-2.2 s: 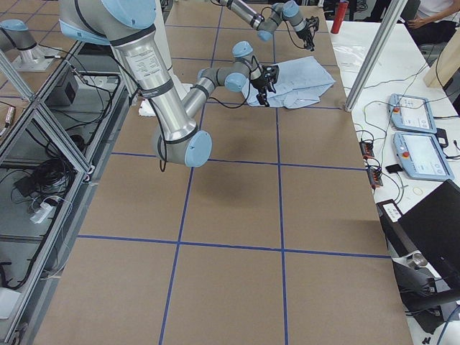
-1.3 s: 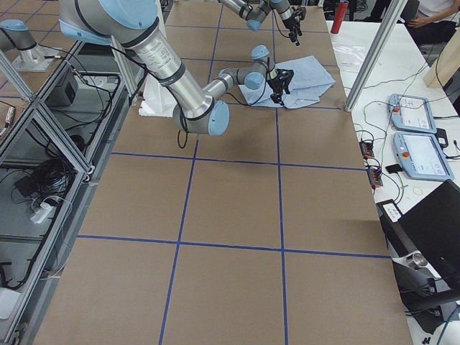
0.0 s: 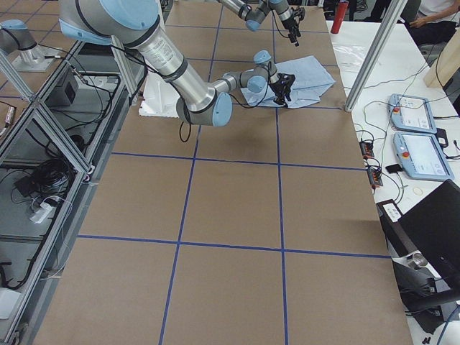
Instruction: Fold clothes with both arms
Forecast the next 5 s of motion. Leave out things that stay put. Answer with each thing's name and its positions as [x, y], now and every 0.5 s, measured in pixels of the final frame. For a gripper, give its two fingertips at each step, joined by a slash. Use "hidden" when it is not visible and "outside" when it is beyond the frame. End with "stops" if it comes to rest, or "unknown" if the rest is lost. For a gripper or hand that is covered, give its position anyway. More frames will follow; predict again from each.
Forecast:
light blue shirt: [291, 84] [289, 86] [287, 88] [283, 95] [278, 101] stops
robot's right gripper: [290, 101]/[286, 107] [288, 103]/[288, 103] [282, 102]/[281, 102] [269, 112]/[269, 112] [266, 114]/[265, 115] [262, 91]/[259, 103] [245, 93]/[245, 102] [236, 103]/[239, 108] [236, 106]/[237, 108] [237, 106]/[237, 106] [241, 108]/[241, 108]

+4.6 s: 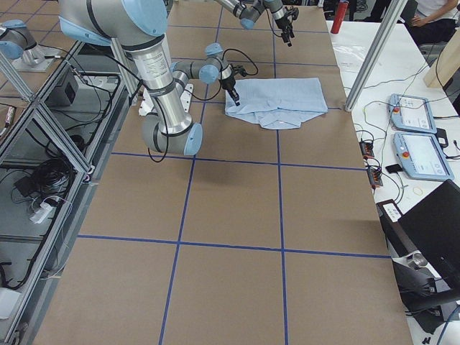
robot's left gripper: [293, 39]/[290, 47] [292, 40]/[290, 48] [292, 40]/[290, 48] [292, 40]/[290, 48] [292, 40]/[290, 48] [292, 40]/[290, 48] [292, 40]/[290, 48] [292, 40]/[290, 48] [292, 41]/[289, 48] [279, 49]/[277, 54] [252, 65]/[252, 69]
robot's right gripper: [238, 105]/[238, 105] [240, 110]/[240, 110] [237, 118]/[237, 118] [240, 113]/[240, 118] [253, 104]/[254, 114] [260, 109]/[262, 117] [267, 117]/[270, 124] [276, 122]/[279, 130] [280, 124]/[285, 133] [276, 109]/[279, 122] [274, 109]/[276, 124]

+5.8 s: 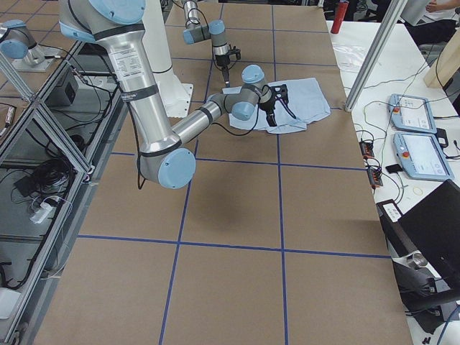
robot's left gripper: [228, 82]/[229, 88] [226, 86]/[226, 91] [226, 88]/[227, 91] stops
robot's right gripper: [274, 110]/[275, 125] [274, 111]/[275, 126] [274, 111]/[275, 127] [273, 112]/[275, 128] [273, 113]/[275, 128] [273, 113]/[275, 128] [272, 112]/[272, 127] [256, 107]/[248, 119] [236, 104]/[227, 113] [233, 106]/[224, 114] [235, 108]/[226, 117]

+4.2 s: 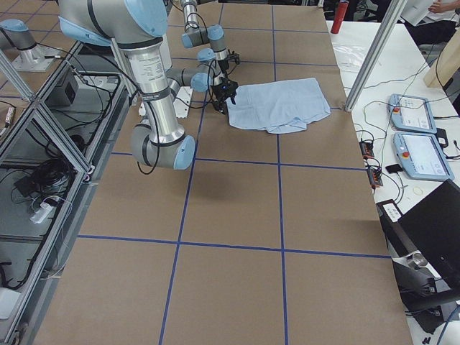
light blue shirt: [278, 106] [278, 106] [278, 106] [278, 106] [279, 106] [279, 105] [277, 104] [271, 103] [265, 103] [260, 103] [264, 103]
robot's left gripper: [227, 91]/[227, 91] [227, 91]/[227, 91] [228, 90]/[228, 90] [228, 90]/[228, 90] [228, 90]/[228, 90] [228, 90]/[228, 90] [225, 83]/[225, 83] [216, 64]/[216, 64] [216, 60]/[216, 60] [239, 59]/[239, 59] [265, 64]/[265, 64]
robot's right gripper: [234, 105]/[225, 114] [234, 106]/[225, 114] [235, 109]/[227, 117] [237, 111]/[229, 119] [238, 111]/[231, 117] [236, 113]/[235, 113] [234, 104]/[234, 104] [216, 86]/[215, 86] [225, 83]/[225, 83] [248, 82]/[248, 82] [269, 86]/[269, 86]

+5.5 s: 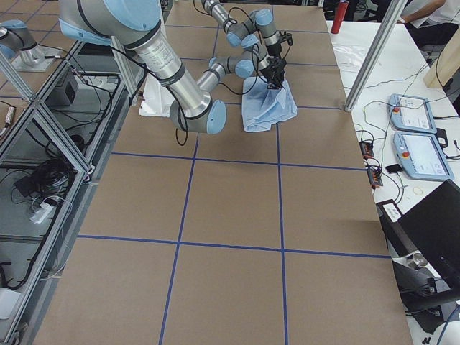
light blue shirt: [267, 103] [269, 103] [271, 103] [272, 103] [272, 103] [272, 103] [272, 103] [273, 102] [275, 101] stops
robot's left gripper: [282, 74]/[282, 74] [286, 76]/[286, 76] [287, 75]/[287, 77] [285, 70]/[283, 78] [283, 74]/[282, 82] [283, 78]/[282, 84] [283, 82]/[283, 87] [284, 85]/[284, 85] [286, 83]/[286, 83] [293, 81]/[293, 82] [293, 77]/[292, 82]
robot's right gripper: [284, 91]/[283, 91] [289, 94]/[289, 94] [295, 93]/[293, 97] [299, 87]/[293, 100] [296, 92]/[292, 105] stops

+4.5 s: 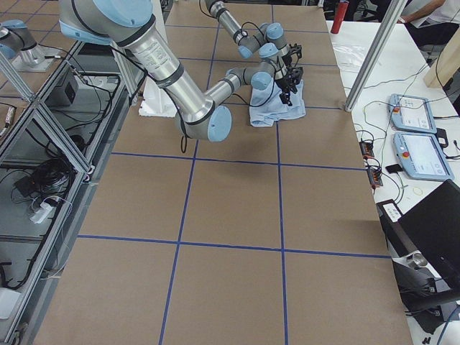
robot's left gripper: [292, 82]/[292, 82] [293, 77]/[292, 82] [290, 73]/[290, 82] [290, 79]/[290, 81] [287, 77]/[287, 77] [286, 73]/[286, 73] [286, 70]/[285, 74] [285, 52]/[280, 60] [273, 23]/[266, 31] outside/[258, 6] outside
robot's right gripper: [296, 93]/[291, 106] [295, 93]/[291, 106] [295, 93]/[291, 106] [295, 93]/[291, 106] [295, 93]/[291, 106] [295, 93]/[291, 106] [296, 96]/[291, 109] [296, 96]/[292, 109] [288, 108]/[288, 122] [271, 144]/[275, 161] [244, 190]/[250, 211]

